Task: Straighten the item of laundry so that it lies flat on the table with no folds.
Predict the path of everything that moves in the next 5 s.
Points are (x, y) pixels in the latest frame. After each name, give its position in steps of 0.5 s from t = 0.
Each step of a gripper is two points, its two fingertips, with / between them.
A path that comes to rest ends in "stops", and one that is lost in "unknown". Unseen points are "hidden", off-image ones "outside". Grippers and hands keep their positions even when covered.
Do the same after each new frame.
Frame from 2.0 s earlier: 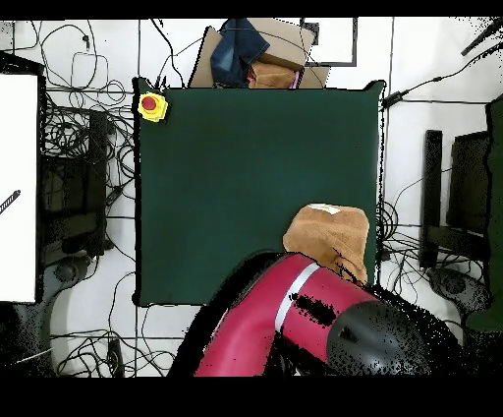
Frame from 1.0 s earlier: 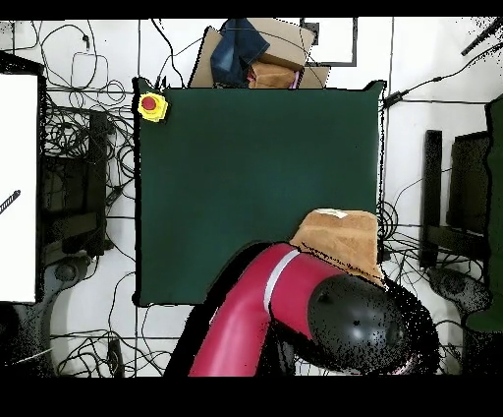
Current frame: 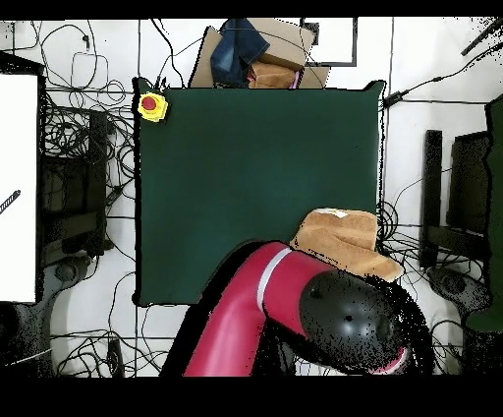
gripper: (372, 291)/(384, 288) (366, 273)/(378, 269) (358, 270)/(370, 265) (354, 263)/(365, 259) (350, 259)/(361, 256) (342, 255)/(353, 253) (327, 248)/(338, 246) (311, 240)/(323, 239) (300, 234)/(311, 233) (289, 228)/(300, 227) (293, 231)/(304, 231)

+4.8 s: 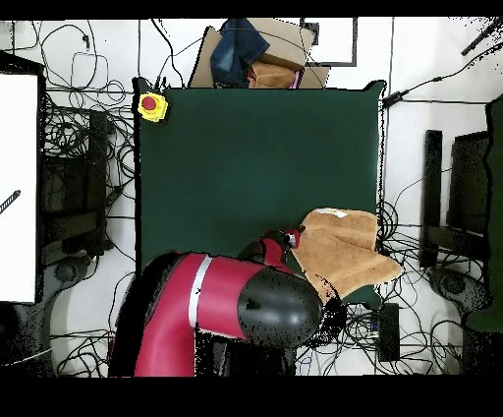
tan towel: (342, 252) (347, 256) (353, 261) (356, 264) (358, 265) (360, 265) (360, 265) (359, 264) (356, 262) (345, 257) (333, 251)
gripper: (288, 227)/(299, 227) (309, 242)/(320, 244) (325, 257)/(333, 263) (326, 255)/(336, 259) (330, 260)/(340, 262) (340, 263)/(340, 263) (341, 263)/(341, 263) (339, 259)/(339, 259) (333, 255)/(333, 255) (322, 247)/(322, 247) (306, 239)/(306, 239)

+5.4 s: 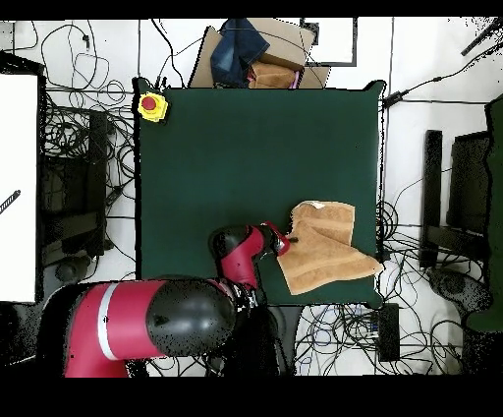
tan towel: (322, 248) (307, 245) (294, 241) (283, 235) (280, 233) (280, 233) (284, 235) (285, 236) stops
gripper: (294, 236)/(294, 236) (279, 233)/(279, 233) (264, 226)/(264, 226) (255, 218)/(255, 218) (252, 214)/(252, 214) (255, 222)/(255, 222) (259, 225)/(259, 225) (260, 222)/(262, 227) (262, 221)/(266, 231) (245, 217)/(252, 226) (229, 203)/(239, 212)

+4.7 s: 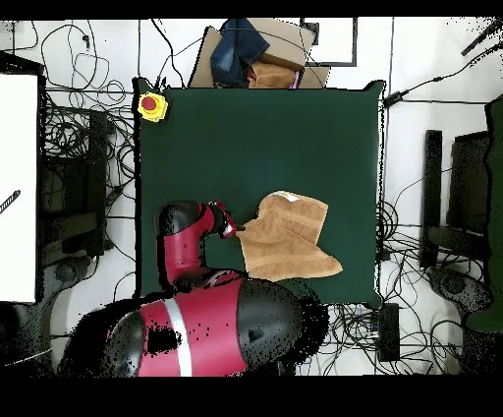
gripper: (235, 213)/(242, 223) (234, 197)/(246, 204) (276, 227)/(290, 229) (274, 248)/(287, 248) (271, 243)/(284, 240) (276, 243)/(288, 240) (292, 256)/(304, 252) (319, 271)/(332, 268) (342, 286)/(355, 283) (337, 294)/(350, 291) (324, 294)/(335, 291)

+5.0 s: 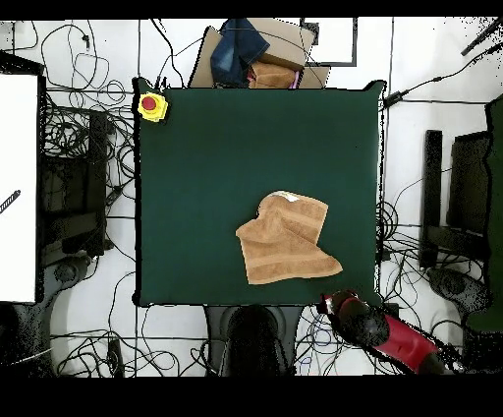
tan towel: (287, 239) (287, 239) (287, 239) (287, 239) (287, 239) (287, 239) (287, 239) (285, 239) (274, 238) (265, 240) (268, 236)
gripper: (324, 294)/(336, 291) (320, 277)/(331, 273) (327, 255)/(339, 250) (337, 241)/(349, 237) (327, 231)/(339, 228) (326, 229)/(338, 227) (326, 228)/(338, 226) (322, 224)/(334, 223) (295, 216)/(306, 214) (277, 219)/(287, 217) (292, 229)/(302, 227)

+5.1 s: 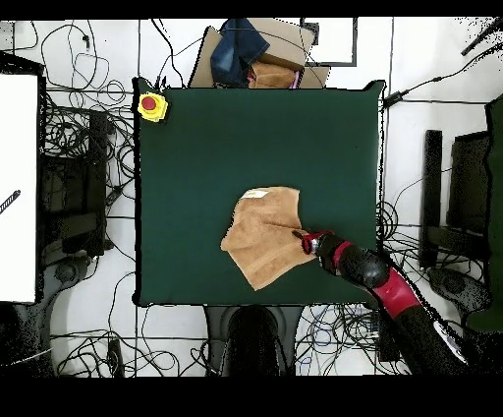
gripper: (296, 233)/(306, 230) (306, 240)/(316, 237) (308, 234)/(318, 231) (308, 227)/(318, 224) (298, 219)/(308, 216) (287, 212)/(296, 209) (285, 212)/(295, 208) (296, 215)/(306, 211) (309, 214)/(320, 210) stops

